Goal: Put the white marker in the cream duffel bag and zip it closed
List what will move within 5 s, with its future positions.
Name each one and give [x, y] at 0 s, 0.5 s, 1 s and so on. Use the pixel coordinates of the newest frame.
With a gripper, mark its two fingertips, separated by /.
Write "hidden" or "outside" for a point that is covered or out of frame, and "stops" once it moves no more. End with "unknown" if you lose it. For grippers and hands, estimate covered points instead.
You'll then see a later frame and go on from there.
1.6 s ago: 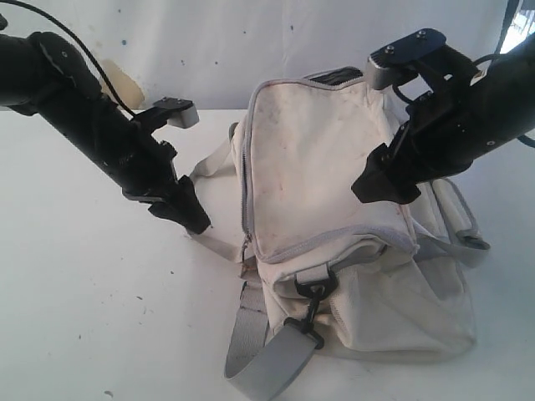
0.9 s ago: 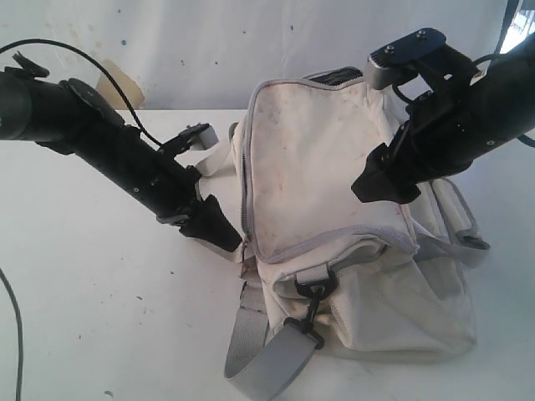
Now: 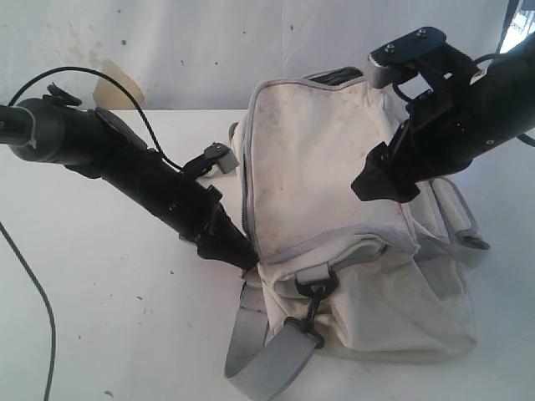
cream duffel bag: [344, 224] [340, 224] [336, 224] [329, 225] [322, 226] [322, 226] [322, 226] [323, 227] stops
robot's left gripper: [250, 252]/[259, 269] [260, 265]/[264, 271] [237, 240]/[238, 240] [219, 237]/[219, 237] [222, 244]/[222, 245] [229, 239]/[229, 239] [229, 239]/[229, 239] [229, 239]/[229, 239] [232, 240]/[232, 240] [221, 228]/[221, 228] [221, 222]/[221, 222]
robot's right gripper: [358, 192]/[400, 159] [358, 193]/[400, 159] [355, 194]/[397, 160] [294, 208]/[333, 167] [252, 229]/[284, 188] [236, 250]/[256, 209] [234, 255]/[253, 214] [255, 263]/[264, 236] [270, 259]/[271, 255] [276, 258]/[276, 254] [270, 259]/[272, 248]

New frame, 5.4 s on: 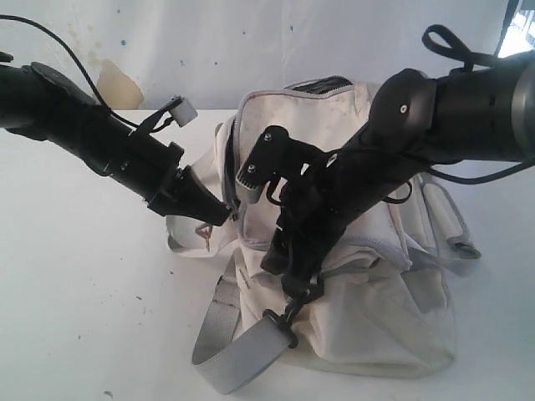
cream duffel bag: [325, 230] [326, 230] [326, 230] [327, 231] [330, 238] [318, 232] [301, 209] [290, 199] [285, 197] [281, 195] [281, 195]
robot's left gripper: [227, 222]/[227, 222] [232, 215]/[232, 215] [242, 200]/[242, 200] [229, 199]/[229, 199] [210, 180]/[210, 180] [157, 155]/[157, 155] [134, 169]/[134, 169] [126, 186]/[126, 186] [117, 203]/[117, 203] [135, 172]/[135, 173] [133, 181]/[133, 181]
robot's right gripper: [265, 271]/[280, 230] [236, 254]/[251, 222] [250, 254]/[262, 228] [265, 249]/[266, 245] [286, 280]/[287, 275] [338, 271]/[338, 266] [381, 206]/[382, 202] [377, 180]/[379, 177] [358, 184]/[377, 158] [283, 170]/[314, 136] [160, 195]/[194, 160]

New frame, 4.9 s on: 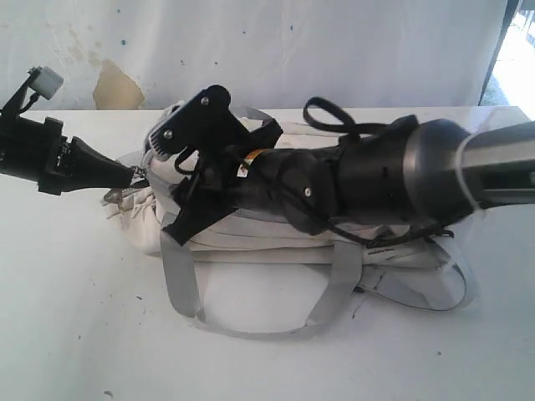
cream duffel bag: [281, 195] [281, 195] [280, 197] [279, 198] [278, 199] [275, 204] [271, 209] [261, 216] [246, 216] stops
robot's left gripper: [133, 180]/[133, 180] [133, 184]/[133, 185] [136, 176]/[136, 177] [137, 173]/[137, 173] [140, 158]/[140, 158] [131, 158]/[131, 158] [125, 162]/[126, 162] [118, 159]/[119, 159] [95, 115]/[96, 115] [86, 105]/[97, 103] [57, 116]/[79, 116]
robot's right gripper: [173, 190]/[207, 156] [137, 199]/[172, 162] [137, 204]/[162, 177] [153, 201]/[175, 183] [162, 208]/[165, 205] [163, 226]/[165, 222] [161, 238]/[163, 235] [165, 275]/[166, 271] [165, 274]/[166, 270] [166, 278]/[169, 269] [123, 239]/[167, 202]

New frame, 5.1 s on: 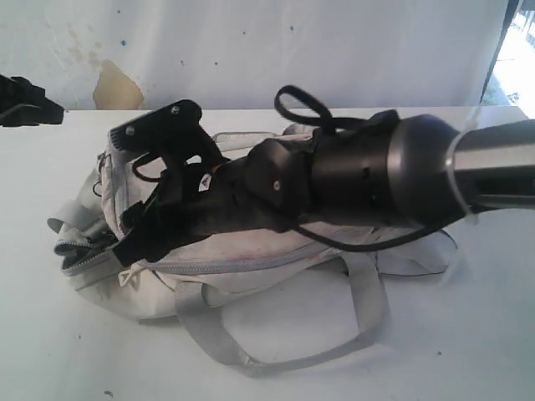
robot's left gripper: [41, 118]/[65, 117] [9, 167]/[9, 167] [0, 191]/[0, 191] [0, 171]/[0, 171] outside outside outside outside outside outside outside
robot's right gripper: [122, 231]/[170, 200] [353, 204]/[369, 198] [468, 195]/[468, 195] [485, 212]/[485, 212] [513, 211]/[513, 211] [518, 209]/[518, 209] outside outside outside outside outside

